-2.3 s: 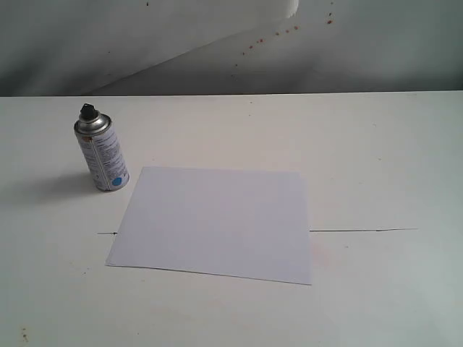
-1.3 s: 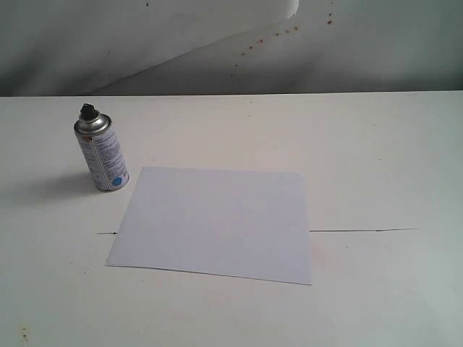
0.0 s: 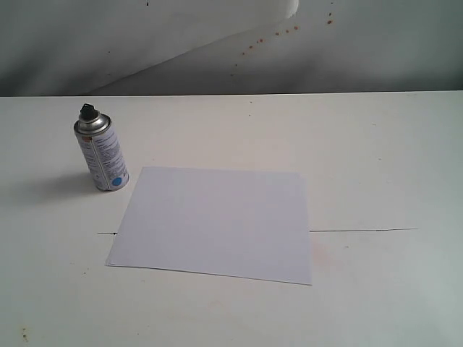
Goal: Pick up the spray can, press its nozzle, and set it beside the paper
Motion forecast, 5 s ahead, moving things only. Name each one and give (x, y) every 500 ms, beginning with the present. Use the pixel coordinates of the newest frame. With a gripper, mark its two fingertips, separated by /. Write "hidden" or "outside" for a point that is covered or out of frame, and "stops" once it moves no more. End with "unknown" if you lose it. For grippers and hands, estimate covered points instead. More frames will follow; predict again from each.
robot's left gripper: outside (17, 166)/(17, 166) (50, 191)/(51, 191) (27, 184)/(82, 187) (24, 178)/(87, 180) (65, 171)/(121, 196) (48, 162)/(98, 192) (43, 148)/(88, 181) (52, 138)/(92, 171) (57, 136)/(97, 164) (70, 115)/(98, 151)

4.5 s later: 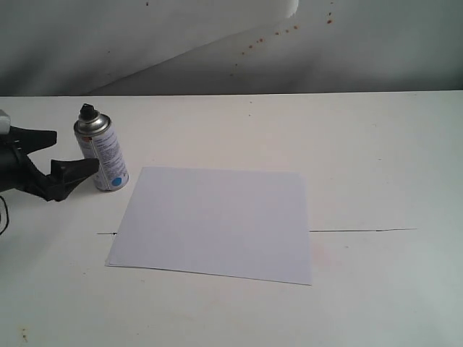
robot's left gripper: (57, 136)/(97, 164) (70, 115)/(98, 151) (88, 124)/(108, 159) (103, 128)/(117, 162) (110, 141)/(121, 175) (110, 133)/(123, 168) (110, 133)/(123, 167) (112, 139)/(125, 171) (110, 135)/(125, 165) (117, 135)/(131, 166) (117, 135)/(131, 167)

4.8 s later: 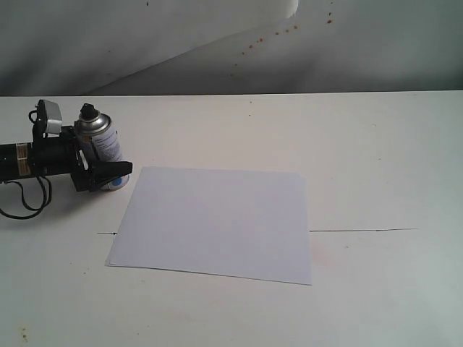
spray can with black nozzle: (102, 150) (102, 150) (102, 150) (102, 148) (102, 145) (102, 112) (130, 87) (158, 69) (158, 60) (158, 54) (156, 65)
robot's left gripper: (117, 135)/(131, 167) (117, 136)/(131, 166) (117, 135)/(131, 164) (117, 137)/(131, 162) (120, 142)/(128, 159) (115, 114)/(124, 130) (158, 84)/(172, 102) (179, 82)/(193, 99) (174, 74)/(193, 78) (174, 71)/(193, 70) (170, 84)/(195, 88)

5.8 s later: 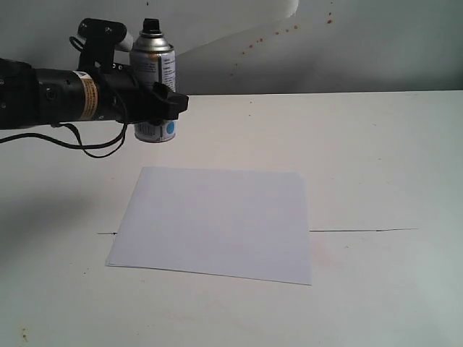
spray can with black nozzle: (153, 85) (146, 103) (128, 129) (150, 134) (176, 163) (175, 175) (175, 187) (174, 199) stops
robot's left gripper: (158, 94)/(188, 103) (170, 76)/(199, 90) (127, 120)/(150, 147) (146, 118)/(161, 153) (172, 148)/(179, 187) (172, 145)/(173, 185) (173, 188)/(170, 226) (174, 192)/(171, 229) stops
robot's right gripper: outside outside outside outside outside outside outside outside outside outside (405, 185)/(405, 185)

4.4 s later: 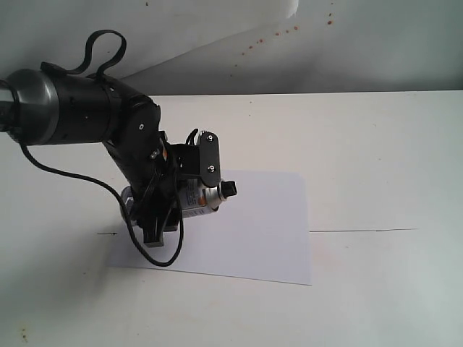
spray can with black nozzle: (176, 199) (176, 199) (176, 199) (177, 197) (179, 195) (179, 192) (178, 187) (177, 192) (176, 196) (173, 197) (171, 198)
robot's left gripper: (175, 193)/(174, 230) (175, 193)/(174, 230) (176, 193)/(174, 230) (171, 189)/(170, 227) (177, 178)/(181, 214) (176, 185)/(181, 221) (176, 177)/(181, 213) (175, 179)/(180, 214) (172, 189)/(177, 224) (172, 189)/(177, 224) (169, 190)/(173, 225)
robot's right gripper: outside (441, 163)/(441, 163) (359, 187)/(359, 187) (305, 145)/(305, 145) (263, 152)/(263, 152) (265, 151)/(265, 151) (245, 172)/(245, 172) (236, 168)/(236, 168) (236, 174)/(236, 174) (229, 178)/(229, 178) (224, 180)/(224, 180)

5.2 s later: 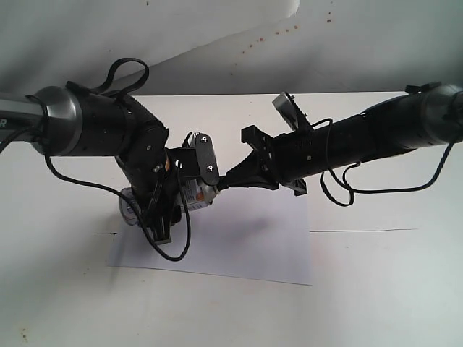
spray can with black nozzle: (171, 198) (176, 195) (186, 155) (199, 134) (205, 128) (211, 116) (192, 91) (135, 53) (85, 35) (64, 92) (93, 116)
robot's left gripper: (169, 190)/(173, 225) (172, 187)/(178, 222) (182, 152)/(193, 187) (194, 131)/(212, 164) (201, 127)/(221, 157) (208, 116)/(232, 143) (213, 97)/(242, 120) (204, 52)/(239, 72) (47, 21)/(92, 25) (44, 90)/(87, 91) (88, 116)/(123, 120)
robot's right gripper: (224, 180)/(224, 180) (258, 171)/(258, 171) (339, 150)/(339, 150) outside outside stops

